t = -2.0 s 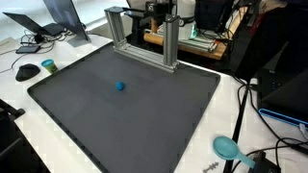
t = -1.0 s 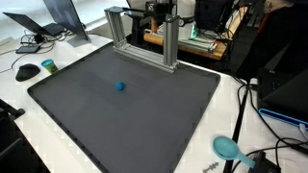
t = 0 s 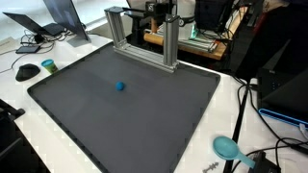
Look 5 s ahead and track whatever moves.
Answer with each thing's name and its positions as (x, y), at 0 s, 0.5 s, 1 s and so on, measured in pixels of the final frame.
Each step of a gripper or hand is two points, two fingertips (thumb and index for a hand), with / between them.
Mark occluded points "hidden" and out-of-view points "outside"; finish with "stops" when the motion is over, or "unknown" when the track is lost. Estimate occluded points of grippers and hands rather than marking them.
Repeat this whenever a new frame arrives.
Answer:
gripper: outside outside outside (143, 1)/(159, 3) (144, 4)/(160, 6) (146, 6)/(162, 8) (147, 6)/(163, 9) (145, 7)/(161, 10) (144, 7)/(160, 10) (146, 7)/(160, 10) (147, 8)/(158, 11)

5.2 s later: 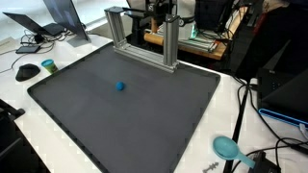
wooden roller with handle: (155, 34) (153, 35) (151, 37) (137, 45) (124, 53) (115, 58) (114, 66) (116, 73) (117, 75) stops
gripper: (148, 9)/(158, 11) (149, 10)/(156, 12) (146, 12)/(154, 13) (141, 15)/(150, 18) (116, 24)/(123, 27) (108, 27)/(115, 31) (107, 42)/(113, 46) (110, 50)/(116, 55) (111, 53)/(117, 57) stops

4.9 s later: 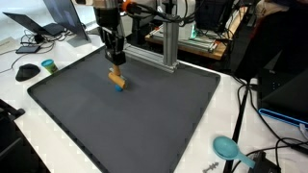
human hand: outside outside outside (306, 12)/(304, 21) (306, 15)/(304, 24) (306, 18)/(303, 27) (306, 20)/(304, 29) (306, 21)/(305, 31) (306, 22)/(304, 31) (306, 21)/(303, 29) (305, 20)/(303, 29)
gripper: (111, 55)/(117, 59) (111, 55)/(117, 59) (111, 56)/(117, 60) (110, 57)/(116, 61) (110, 58)/(116, 62) (110, 58)/(116, 63) stops

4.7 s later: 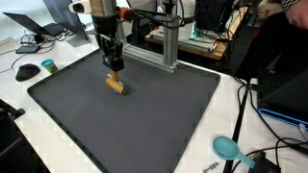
wooden roller with handle: (115, 83) (116, 83) (117, 82) (118, 82) (119, 82) (120, 81) (120, 81) (120, 81) (121, 80) (126, 77) (131, 74)
human hand: (306, 20)/(303, 28) (305, 19)/(303, 29) (303, 21)/(301, 31) (303, 22)/(301, 32) (303, 22)/(301, 32) (303, 23)/(301, 33) (303, 23)/(302, 34) (304, 24)/(302, 35) (303, 24)/(302, 34) outside outside
gripper: (109, 61)/(116, 65) (110, 61)/(116, 65) (110, 61)/(116, 65) (110, 61)/(117, 65) (111, 60)/(117, 65) (112, 60)/(118, 64) (112, 60)/(119, 64) (112, 61)/(119, 64) (113, 60)/(120, 64) (116, 59)/(123, 63) (122, 56)/(129, 60)

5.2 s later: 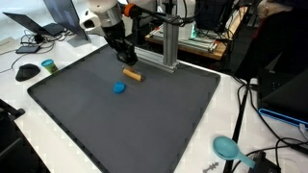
wooden roller with handle: (132, 73) (123, 67) (114, 61) (107, 58) (112, 61) (113, 63) (112, 69) (112, 74) (114, 78) (115, 81) (115, 82)
gripper: (122, 56)/(129, 59) (116, 43)/(126, 45) (103, 28)/(113, 30) (92, 27)/(98, 31) (102, 26)/(103, 31) (105, 29)/(105, 34) (107, 40)/(105, 46) (104, 47)/(101, 53) (108, 53)/(104, 59) (110, 58)/(106, 64) (110, 59)/(106, 65)

